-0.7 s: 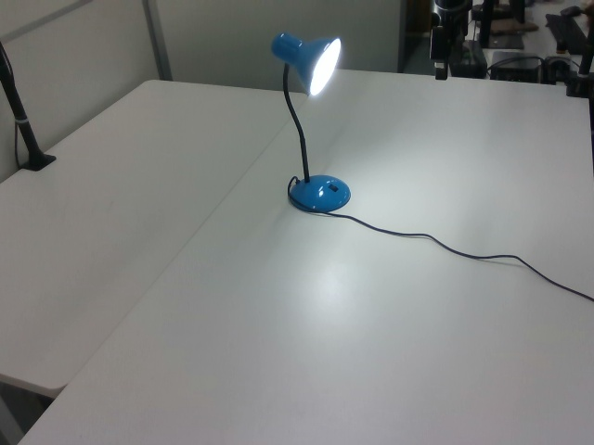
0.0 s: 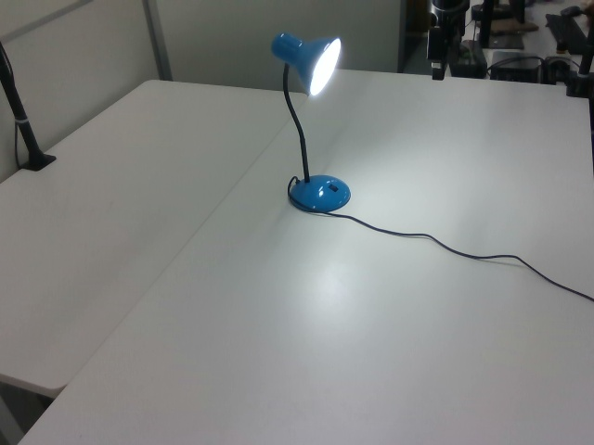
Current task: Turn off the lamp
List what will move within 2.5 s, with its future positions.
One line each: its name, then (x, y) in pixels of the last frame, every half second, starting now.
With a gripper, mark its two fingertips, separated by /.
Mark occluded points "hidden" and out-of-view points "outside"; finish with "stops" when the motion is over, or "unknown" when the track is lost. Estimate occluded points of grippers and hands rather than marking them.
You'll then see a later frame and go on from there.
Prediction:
robot gripper: (437, 79)/(438, 76) (412, 109)/(413, 106) (368, 144)/(370, 142) (339, 172)/(341, 169) (334, 184)/(336, 181) (335, 190)/(337, 187)

